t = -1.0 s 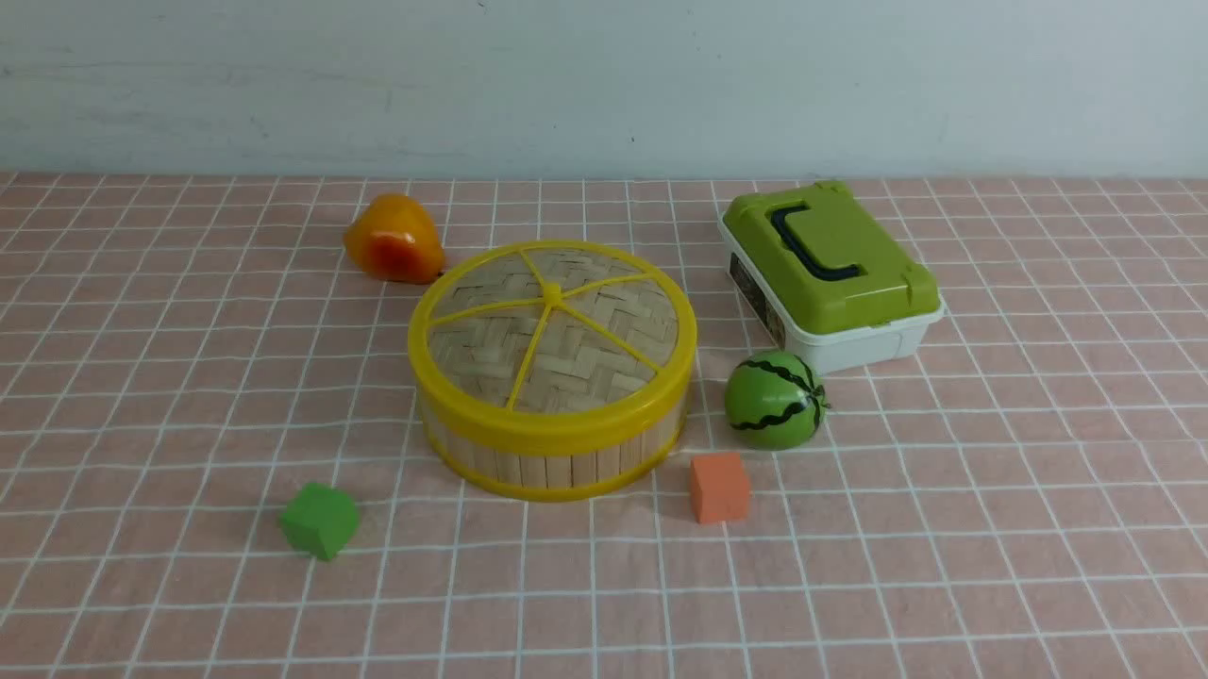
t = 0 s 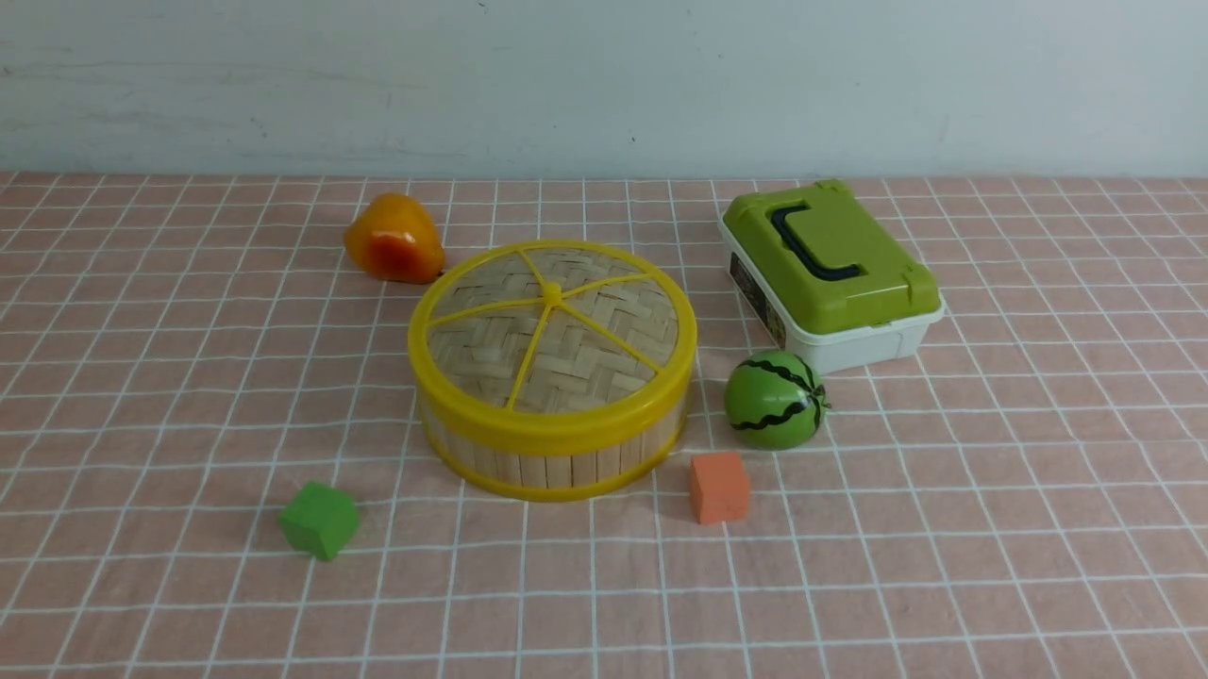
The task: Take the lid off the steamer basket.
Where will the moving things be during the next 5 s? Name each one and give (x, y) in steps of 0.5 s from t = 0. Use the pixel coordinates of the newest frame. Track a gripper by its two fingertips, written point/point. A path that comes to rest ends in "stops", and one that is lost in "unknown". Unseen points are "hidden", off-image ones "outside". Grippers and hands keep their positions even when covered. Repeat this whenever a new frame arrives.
yellow-rimmed woven steamer lid: (553, 341) (553, 341) (553, 341) (553, 341) (553, 341) (553, 341) (553, 341) (553, 341) (553, 341) (553, 333) (489, 270)
robot's left gripper: outside outside outside outside outside (277, 371)/(277, 371) (487, 274)/(487, 274) (548, 242)/(604, 254) (545, 274)/(593, 289) (565, 282)/(580, 287) (537, 159)/(553, 163)

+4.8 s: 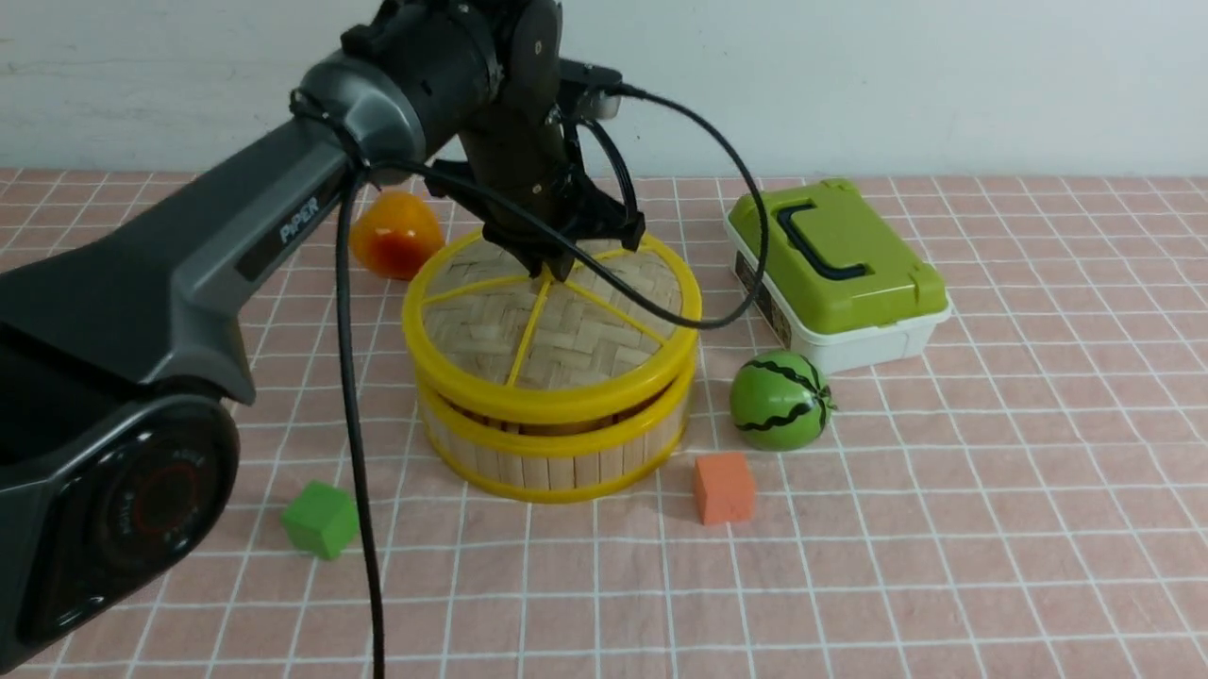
yellow-rimmed woven steamer lid: (553, 321) (394, 193) (311, 272) (261, 377) (262, 384) (264, 391) stops
robot's left gripper: (561, 256)/(577, 260) (418, 95)/(435, 98) (275, 275)/(291, 277) (251, 307)/(268, 308) (266, 336)/(282, 336) (208, 192)/(255, 192) outside (16, 458)/(16, 458) (74, 620)/(74, 620) outside outside

